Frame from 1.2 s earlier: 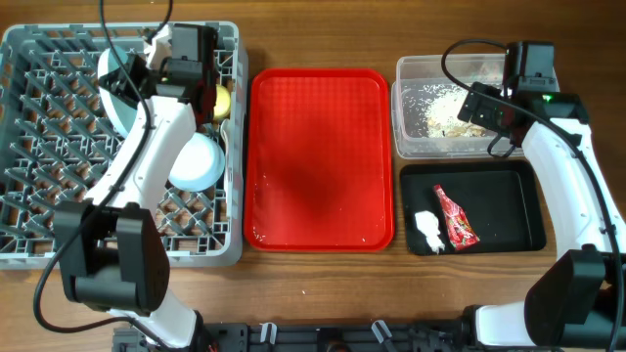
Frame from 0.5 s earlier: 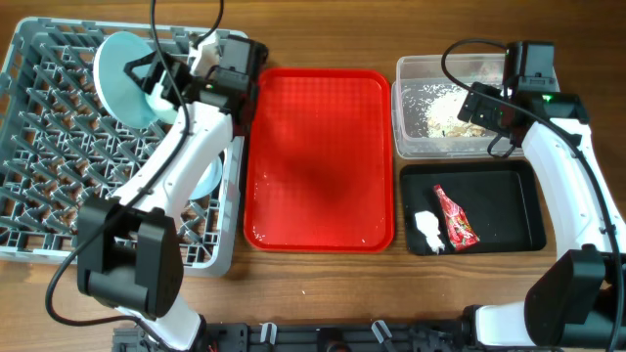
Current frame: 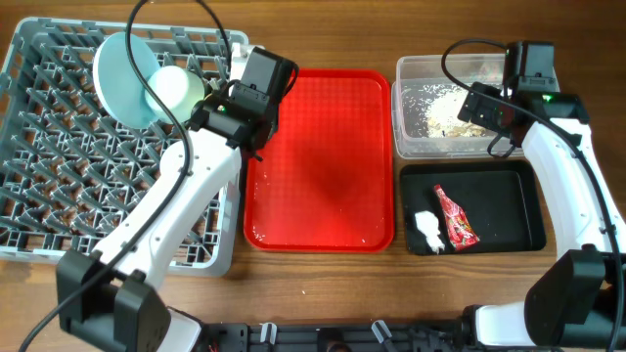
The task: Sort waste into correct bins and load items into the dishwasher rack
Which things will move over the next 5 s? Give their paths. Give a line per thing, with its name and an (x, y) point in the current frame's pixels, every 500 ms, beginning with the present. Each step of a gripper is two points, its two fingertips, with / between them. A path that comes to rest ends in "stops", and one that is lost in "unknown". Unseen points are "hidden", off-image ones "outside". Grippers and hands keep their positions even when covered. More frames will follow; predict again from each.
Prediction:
robot's left gripper: (235, 100)/(246, 101) (239, 147)/(250, 145) (240, 132)/(251, 129) (226, 143)/(237, 141) (230, 133)/(241, 130) (187, 71)/(240, 57) (182, 67)/(237, 53) stops
robot's right gripper: (474, 106)/(522, 124) (473, 106)/(522, 124) (474, 106)/(522, 124) (473, 106)/(522, 124) (473, 106)/(522, 124) (473, 106)/(522, 124) (475, 104)/(525, 122) (564, 136)/outside (479, 166)/(509, 177) (480, 168)/(512, 184) (433, 186)/(488, 173)

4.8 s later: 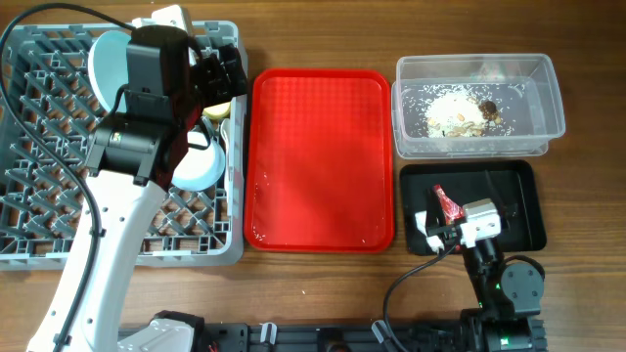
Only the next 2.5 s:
robot's left gripper: (181, 68)/(236, 54) (181, 68)/(236, 54) (175, 82)/(230, 68) (139, 176)/(195, 163) (172, 189)/(216, 185) (160, 188)/(209, 184)

